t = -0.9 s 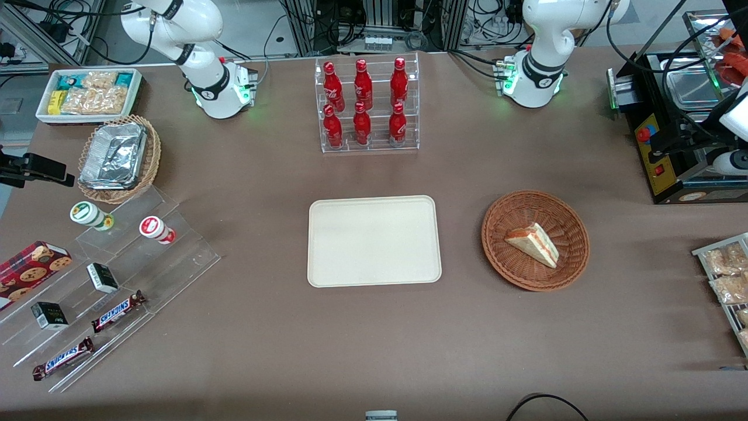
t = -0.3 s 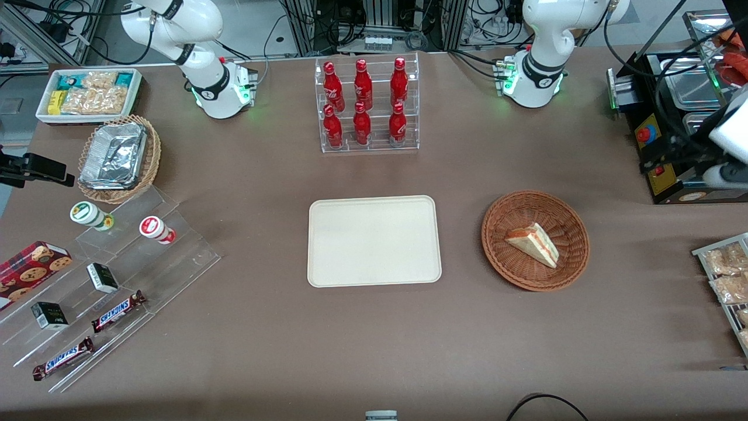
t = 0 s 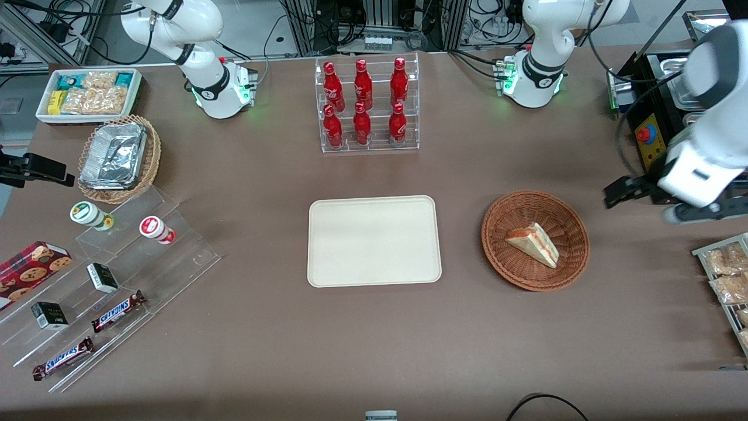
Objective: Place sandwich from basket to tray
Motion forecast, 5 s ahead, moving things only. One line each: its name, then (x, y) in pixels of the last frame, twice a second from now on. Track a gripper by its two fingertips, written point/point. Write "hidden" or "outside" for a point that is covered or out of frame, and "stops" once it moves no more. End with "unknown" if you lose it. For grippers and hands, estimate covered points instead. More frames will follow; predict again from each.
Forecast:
triangular sandwich: (534, 243) (534, 243) (534, 243) (534, 243) (534, 243) (536, 246) (548, 261) (484, 255) (406, 240) (377, 233) (373, 233)
gripper: (608, 205)/(650, 199) (557, 225)/(584, 206) (538, 242)/(557, 218) (530, 250)/(546, 226) (525, 247)/(541, 223) (529, 245)/(537, 232) (547, 255)/(551, 250) (479, 242)/(484, 238) (395, 223)/(401, 222) (372, 216)/(377, 216) (370, 222)/(375, 222)

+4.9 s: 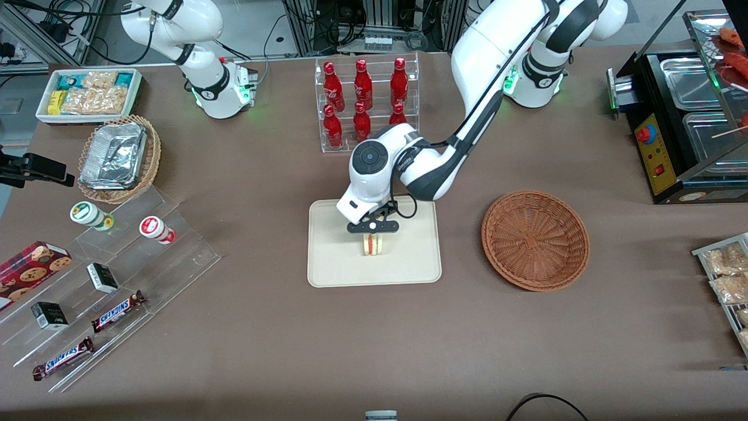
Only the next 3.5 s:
gripper: (370, 219)/(376, 219) (368, 225)/(376, 225) (356, 222)/(387, 221) (390, 212)/(427, 202) (498, 214)/(539, 199) (579, 179)/(629, 174) (637, 144)/(688, 144) (644, 147)/(695, 148)

